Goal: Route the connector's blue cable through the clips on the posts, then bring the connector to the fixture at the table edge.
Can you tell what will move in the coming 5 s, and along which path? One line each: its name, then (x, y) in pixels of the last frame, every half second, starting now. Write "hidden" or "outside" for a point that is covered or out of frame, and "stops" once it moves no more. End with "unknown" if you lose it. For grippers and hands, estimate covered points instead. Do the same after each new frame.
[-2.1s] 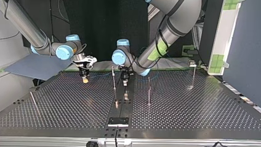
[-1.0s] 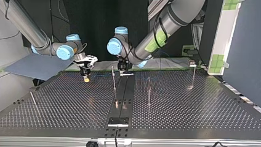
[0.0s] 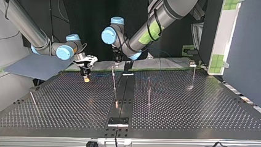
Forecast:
robot's left gripper: (118, 65) (117, 65) (117, 65) (117, 65) (116, 64) (110, 59) (107, 55) (110, 54) (116, 49) (125, 43) (134, 36)

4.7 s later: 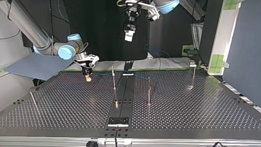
blue cable: (144, 77) (143, 77) (141, 77) (137, 77) (129, 76) (125, 75) (123, 73) stops
small cable connector: (90, 78) (85, 79) (80, 79) (70, 80) (51, 82) (43, 79) (39, 78) (37, 80) (36, 81) (34, 84) (35, 85)
robot's left gripper: (128, 40) (137, 34) (140, 30) (146, 24) (147, 24) (147, 26) (148, 27) (149, 29) (150, 29) stops
robot's right gripper: (90, 78) (89, 78) (83, 80) (71, 79) (51, 83) (41, 79) (38, 77) (36, 79) (36, 81) (34, 84) (36, 84)

